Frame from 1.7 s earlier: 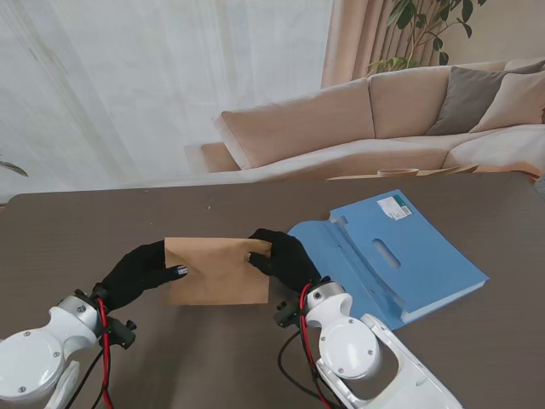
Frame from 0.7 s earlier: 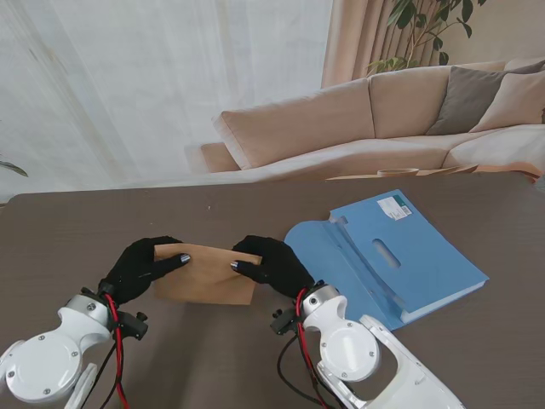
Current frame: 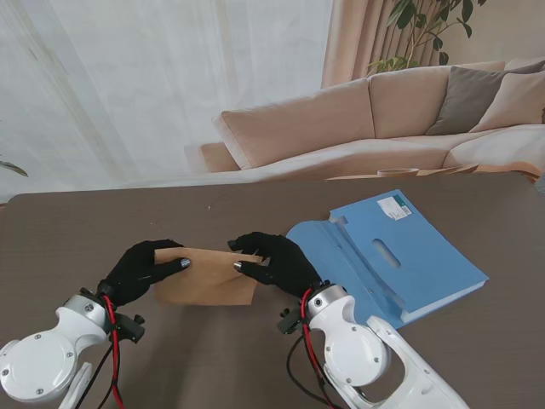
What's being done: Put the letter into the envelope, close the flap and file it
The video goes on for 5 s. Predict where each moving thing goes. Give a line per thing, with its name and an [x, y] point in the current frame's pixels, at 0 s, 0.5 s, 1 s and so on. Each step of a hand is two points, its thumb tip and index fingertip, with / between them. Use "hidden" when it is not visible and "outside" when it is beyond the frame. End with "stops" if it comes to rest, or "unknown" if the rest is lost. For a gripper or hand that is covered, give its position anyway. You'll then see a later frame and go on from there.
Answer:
right black-gloved robot hand: [235, 266]/[229, 245] [299, 261]/[297, 240] [354, 258]/[354, 239] [374, 265]/[373, 249] [366, 273]/[371, 250] [362, 275]/[370, 247] [366, 278]/[369, 245] [368, 279]/[367, 245] [367, 276]/[366, 248] stops

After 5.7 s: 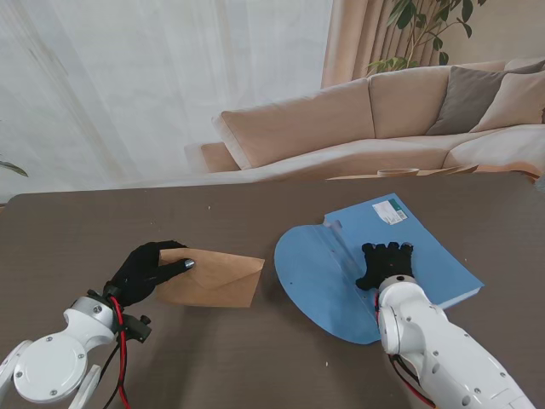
brown paper envelope: [208, 279] [207, 278] [207, 278] [209, 278] [214, 277] [210, 271] [208, 255] [222, 255] [235, 254] [246, 251] [255, 252]
blue expanding file folder: [374, 268] [370, 271] [367, 274] [359, 279] [343, 283] [305, 285] [273, 282] [264, 284] [259, 285] [256, 287] [254, 288]
left black-gloved robot hand: [193, 262]/[189, 250] [193, 262]/[188, 250] [192, 262]/[188, 250] [194, 263]/[190, 250] [198, 261]/[193, 247] [196, 256]/[193, 243] [196, 251]/[197, 239] [213, 252]/[216, 244] [229, 253]/[232, 246] [243, 255]/[248, 247] [251, 258]/[258, 250]
right black-gloved robot hand: [357, 283]/[364, 248] [355, 285]/[363, 249] [358, 288]/[361, 251] [355, 285]/[356, 251] [346, 275]/[346, 245] [313, 259]/[309, 230] [286, 247]/[283, 222] [278, 244]/[274, 218] [272, 242]/[268, 217] [269, 241]/[264, 217] [267, 240]/[262, 216]

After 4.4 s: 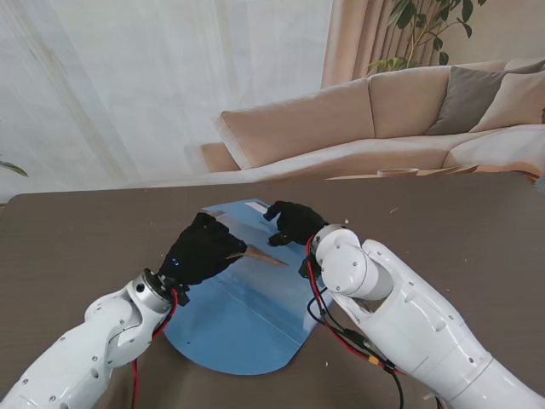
brown paper envelope: [244, 251] [253, 252] [259, 250] [263, 250] [264, 250] [264, 251] [265, 251] [261, 251] [264, 260] [267, 263] [267, 264]
blue expanding file folder: [256, 286] [254, 288] [252, 289] [251, 290] [250, 291] [249, 292] [247, 293] [246, 294] [253, 285] stops
left black-gloved robot hand: [242, 255]/[246, 247] [250, 258]/[256, 249] [248, 270]/[260, 252] [250, 268]/[258, 254] [250, 270]/[261, 257] [245, 273]/[257, 261] [258, 269]/[270, 256] [239, 276]/[249, 260] [214, 286]/[221, 269] [205, 295]/[213, 275] [200, 317]/[215, 297]
right black-gloved robot hand: [269, 241]/[265, 217] [267, 240]/[263, 217] [266, 240]/[262, 216] [265, 239]/[260, 216] [264, 241]/[259, 217] [264, 243]/[260, 218] [261, 244]/[257, 219] [263, 246]/[258, 222] [260, 267]/[250, 242] [247, 282]/[245, 253] [269, 274]/[267, 242]

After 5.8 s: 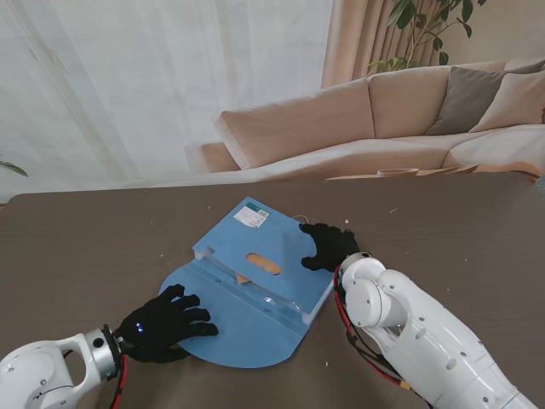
brown paper envelope: [267, 264] [255, 265] [243, 266] [234, 271] [232, 277] hidden hidden hidden hidden hidden hidden
blue expanding file folder: [254, 283] [250, 280] [247, 277] [238, 279] [227, 285] [224, 285] [224, 285] [221, 286] [213, 288] stops
left black-gloved robot hand: [191, 352]/[217, 331] [186, 320]/[209, 306] [180, 287]/[201, 280] [190, 264]/[209, 247] [211, 269]/[227, 229] [204, 284]/[215, 246] [194, 290]/[204, 257] [203, 294]/[215, 266] [205, 293]/[221, 268] [192, 288]/[198, 258] [184, 288]/[186, 253]
right black-gloved robot hand: [302, 262]/[300, 226] [295, 271]/[290, 241] [287, 281]/[280, 256] [276, 294]/[266, 272] [262, 305]/[253, 282] [263, 296]/[256, 269] [274, 279]/[268, 252] [273, 286]/[264, 263] [260, 301]/[248, 280] [254, 307]/[239, 286] [253, 306]/[239, 286]

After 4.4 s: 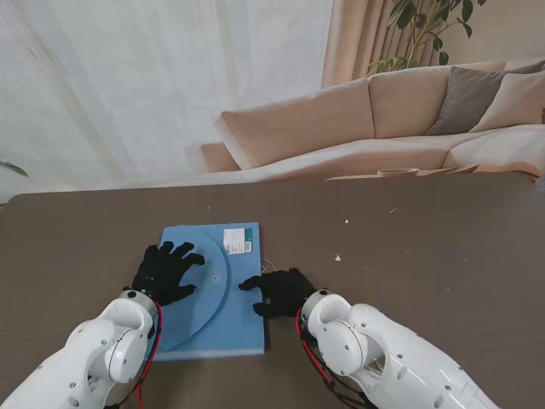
left black-gloved robot hand: [196, 288]/[204, 261] [182, 288]/[183, 252] [196, 289]/[199, 259] [199, 293]/[206, 267] stops
right black-gloved robot hand: [254, 308]/[239, 286] [253, 306]/[239, 286] [254, 307]/[241, 288] [256, 302]/[245, 282] [270, 297]/[258, 276] [287, 300]/[271, 285] [287, 304]/[273, 288] [290, 310]/[278, 295] [284, 311]/[271, 293] [279, 316]/[261, 291] [282, 320]/[265, 291]

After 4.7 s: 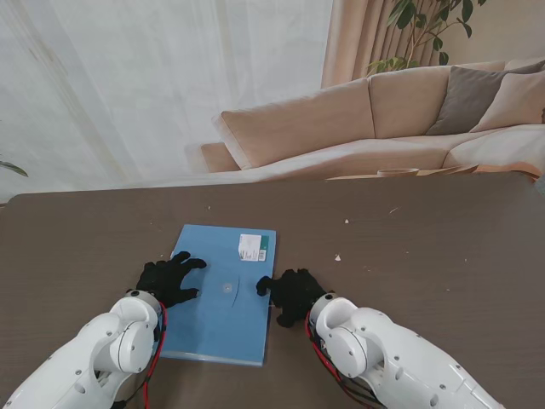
right black-gloved robot hand: [278, 320]/[260, 293] [285, 319]/[268, 289] [292, 317]/[277, 286] [299, 316]/[285, 282] [295, 316]/[277, 284] [291, 322]/[270, 293] [282, 297]/[270, 274] [268, 284]/[263, 258] [283, 285]/[287, 260] [278, 288]/[285, 262] [269, 292]/[268, 261]

